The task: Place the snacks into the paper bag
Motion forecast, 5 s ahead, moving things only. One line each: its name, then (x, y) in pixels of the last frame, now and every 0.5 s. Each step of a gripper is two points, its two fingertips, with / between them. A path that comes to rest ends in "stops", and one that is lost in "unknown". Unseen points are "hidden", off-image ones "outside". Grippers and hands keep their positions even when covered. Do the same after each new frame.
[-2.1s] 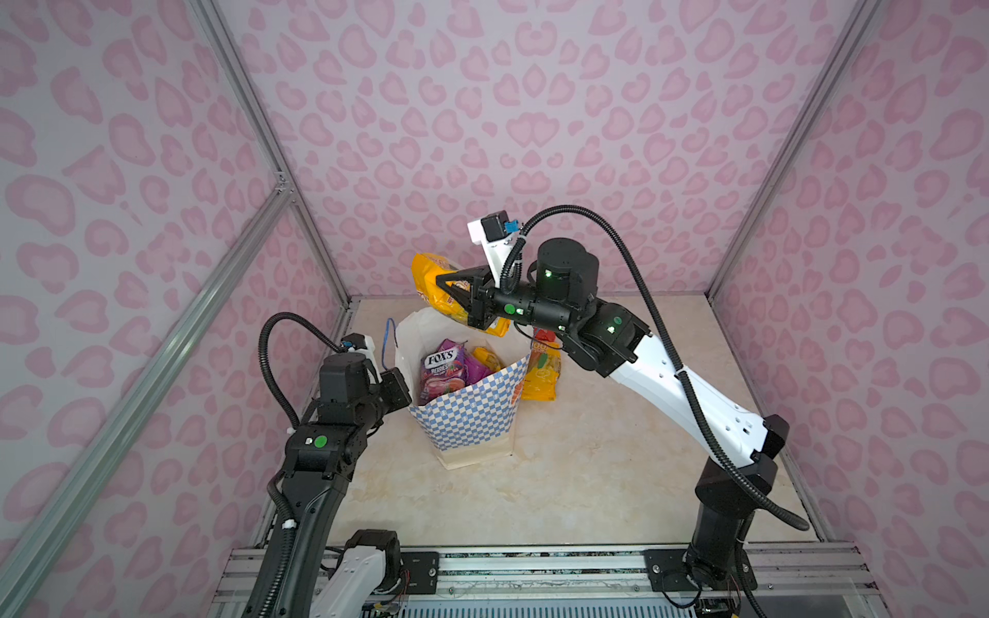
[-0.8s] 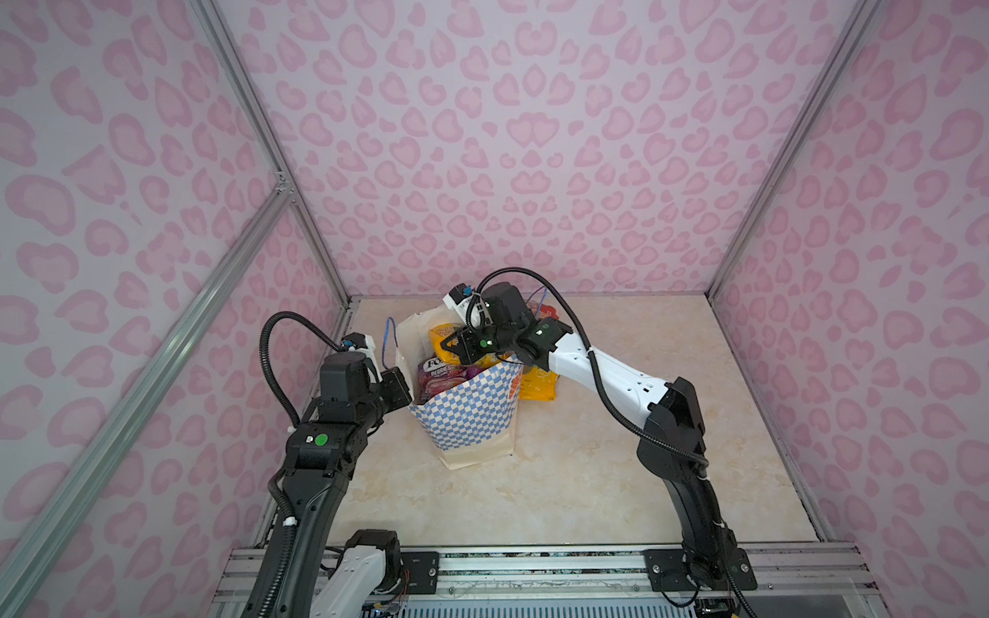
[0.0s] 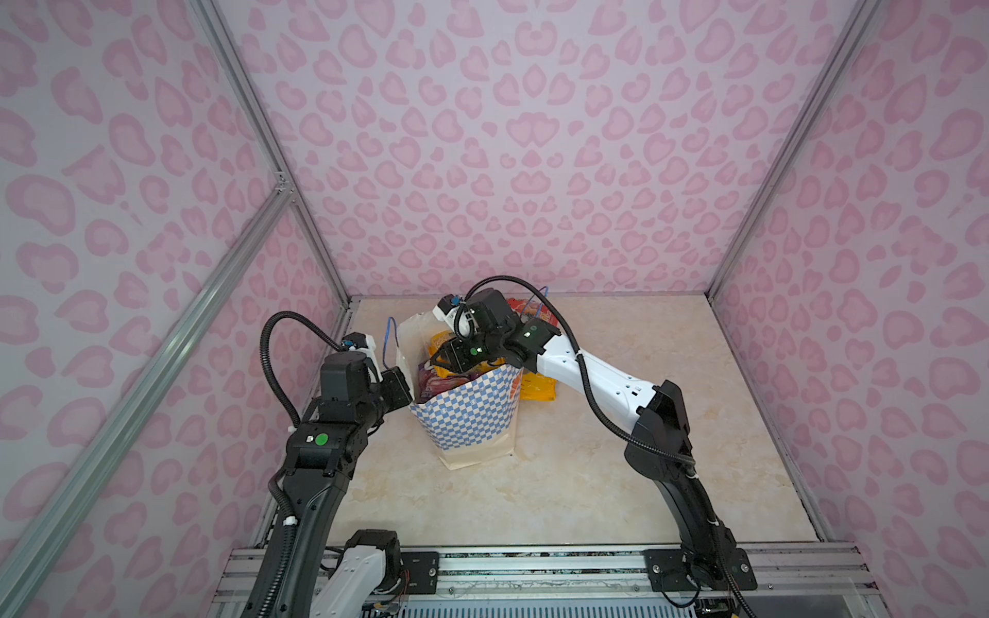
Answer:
yellow snack pouch with green print: (539, 371) (539, 371) (539, 371) (539, 371) (539, 371) (539, 371) (539, 371) (540, 370) (540, 369) (549, 366) (575, 346)
robot's right gripper: (432, 360)/(441, 355) (423, 341)/(446, 326) (473, 334)/(506, 311) (581, 336)/(610, 341) (561, 371)/(581, 383) (539, 379)/(553, 392) (533, 384)/(543, 397) (532, 380)/(540, 390) (536, 378)/(538, 381) (546, 369)/(546, 370) (578, 347)/(578, 348)

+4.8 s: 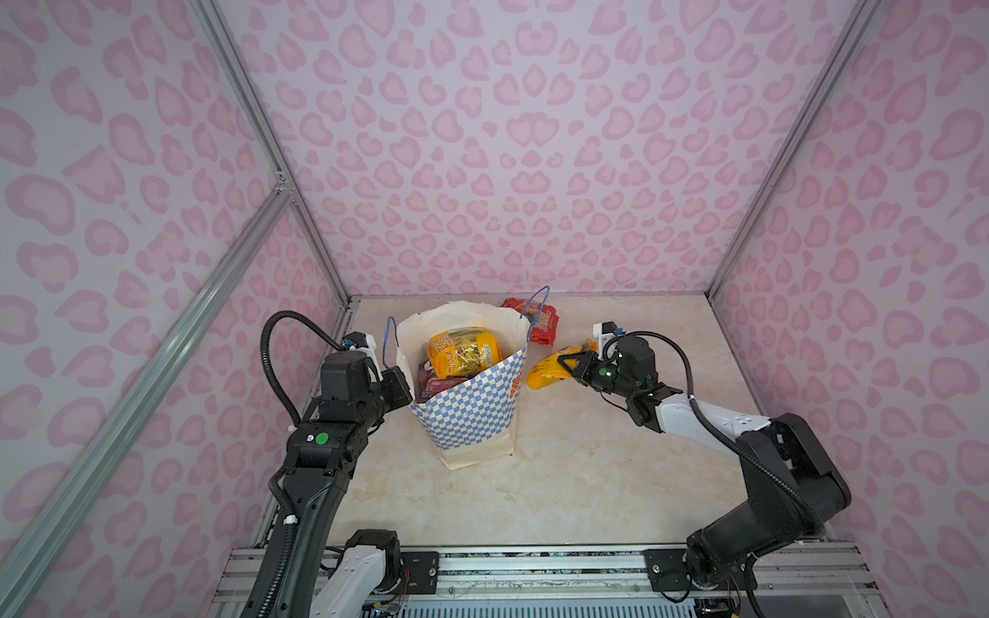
yellow snack pouch with green print: (561, 365) (595, 318) (516, 290) (452, 310) (441, 334) (444, 345) (442, 351) stops
robot's right gripper: (559, 358)/(560, 358) (592, 313)/(593, 313) (506, 270)/(507, 270) (447, 318)/(448, 317) (435, 330)/(436, 330) (450, 345)/(456, 345) (451, 330)/(469, 323) (432, 339)/(448, 331) (439, 356)/(454, 349) (482, 309)/(512, 297) (566, 324)/(587, 339)

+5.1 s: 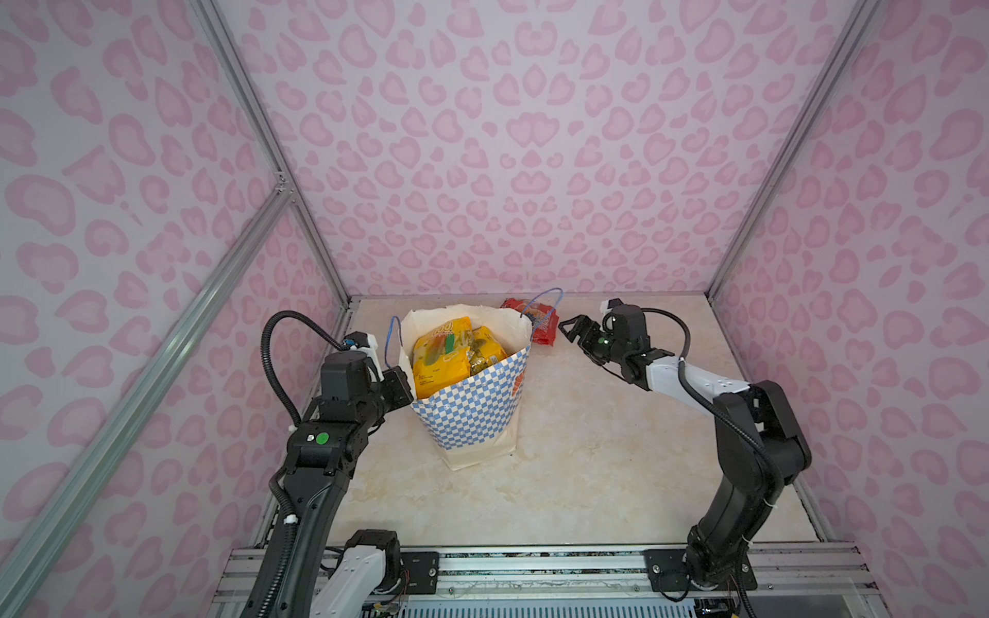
red snack packet: (532, 320) (532, 320) (532, 320) (532, 320) (532, 319) (534, 317) (542, 315) (566, 314) (593, 281) (535, 249) (464, 301)
robot's right gripper: (559, 325)/(578, 342) (540, 323)/(551, 346) (539, 329)/(548, 353) (541, 322)/(544, 345) (544, 321)/(545, 339) (544, 325)/(545, 334) (555, 317)/(555, 319) (573, 299)/(573, 300) (596, 269)/(597, 269) (542, 233)/(542, 233) (470, 279)/(471, 279)

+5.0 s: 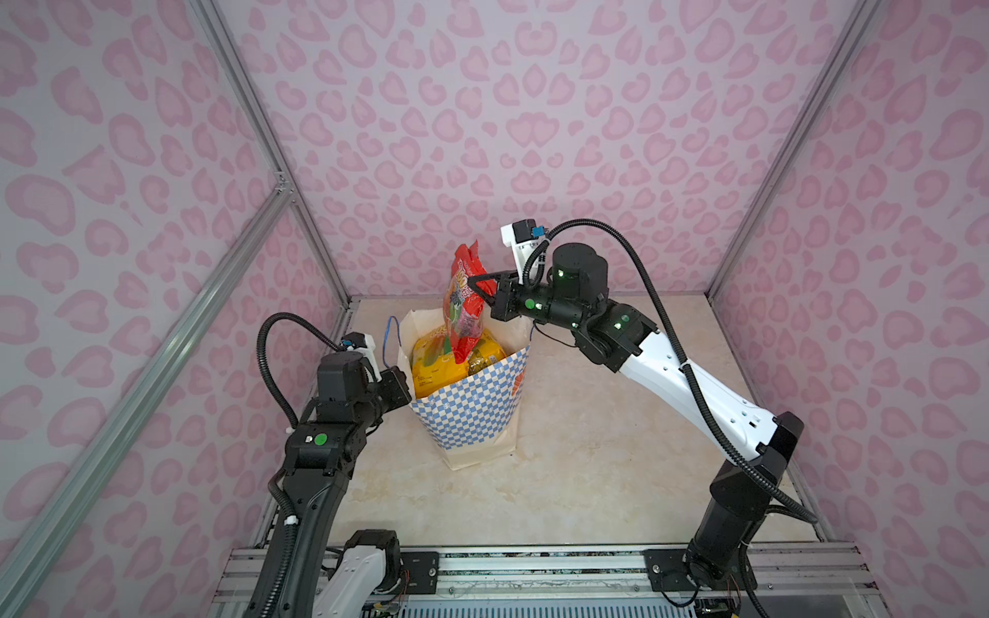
red snack packet: (464, 301) (490, 309) (485, 326) (464, 341) (450, 351) hidden hidden hidden (473, 379) stops
robot's left gripper: (402, 375)/(404, 374) (402, 376)/(404, 375) (402, 376)/(404, 375) (403, 376)/(405, 375) (401, 378)/(404, 377) (401, 377)/(404, 376) (401, 377)/(404, 376) (400, 376)/(403, 375) (396, 377)/(403, 374) (392, 376)/(405, 370) (378, 354)/(412, 338)
robot's right gripper: (470, 279)/(471, 279) (493, 291)/(494, 291) (489, 317)/(490, 317) (468, 344)/(469, 344) (426, 381)/(434, 377) (431, 348)/(453, 338) (458, 359)/(471, 354) (438, 343)/(461, 336) (533, 306)/(571, 301) (518, 300)/(543, 301) (502, 287)/(516, 292)

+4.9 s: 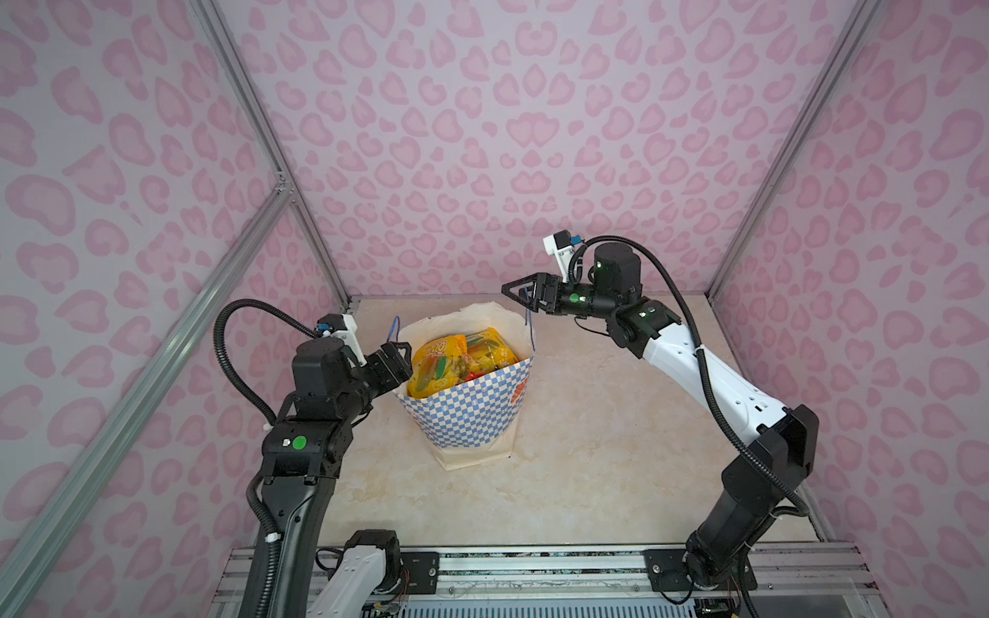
blue checkered paper bag: (467, 385) (467, 385) (467, 385) (468, 385) (493, 360) (516, 362) (508, 376) stops
shiny golden-orange snack bag: (487, 354) (487, 354) (487, 354) (488, 352) (510, 330) (534, 337) (533, 351) stops
yellow snack pouch with green print: (439, 366) (439, 366) (439, 366) (439, 365) (462, 347) (486, 342) (485, 352) stops
red snack packet: (473, 379) (473, 379) (473, 379) (473, 379) (497, 364) (525, 360) hidden hidden hidden hidden hidden
robot's left gripper: (379, 361)/(410, 346) (395, 341)/(427, 326) (404, 332)/(433, 315) (432, 314)/(451, 296) (441, 288)/(455, 265) (463, 278)/(478, 255) (461, 296)/(478, 275) (440, 305)/(463, 283) (404, 323)/(433, 302) (350, 417)/(387, 391) (341, 428)/(378, 405)
robot's right gripper: (504, 288)/(519, 292) (502, 286)/(517, 292) (506, 290)/(523, 296) (497, 279)/(507, 288) (517, 246)/(524, 258) (549, 265)/(561, 279) (556, 282)/(569, 293) (574, 287)/(598, 299) (596, 299)/(629, 307) (649, 355)/(691, 366) (660, 374)/(701, 385)

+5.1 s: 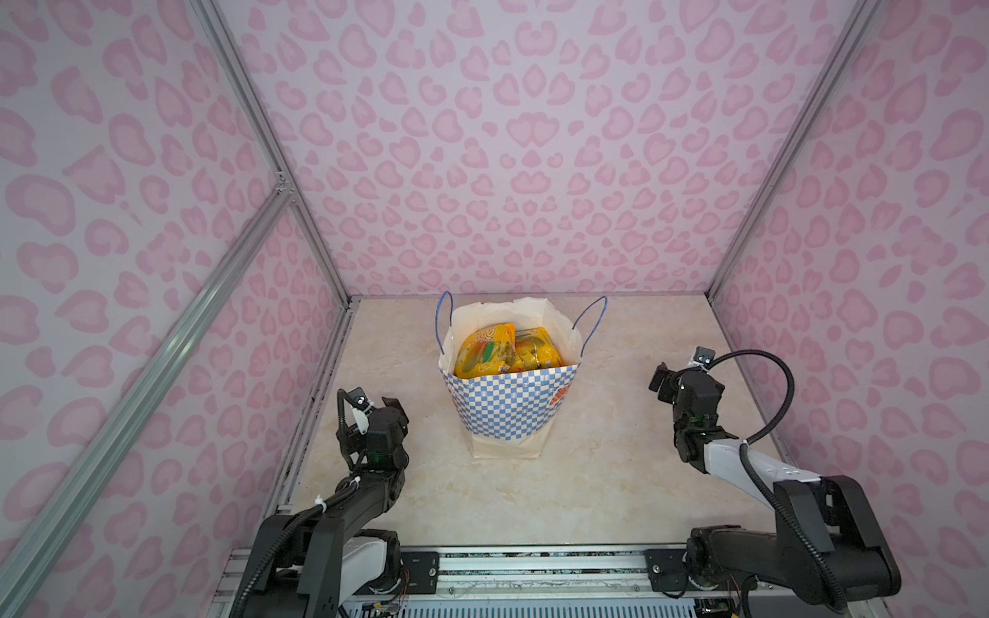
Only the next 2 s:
robot's left gripper: (345, 421)/(383, 400) (366, 389)/(405, 379) (367, 384)/(406, 374) stops

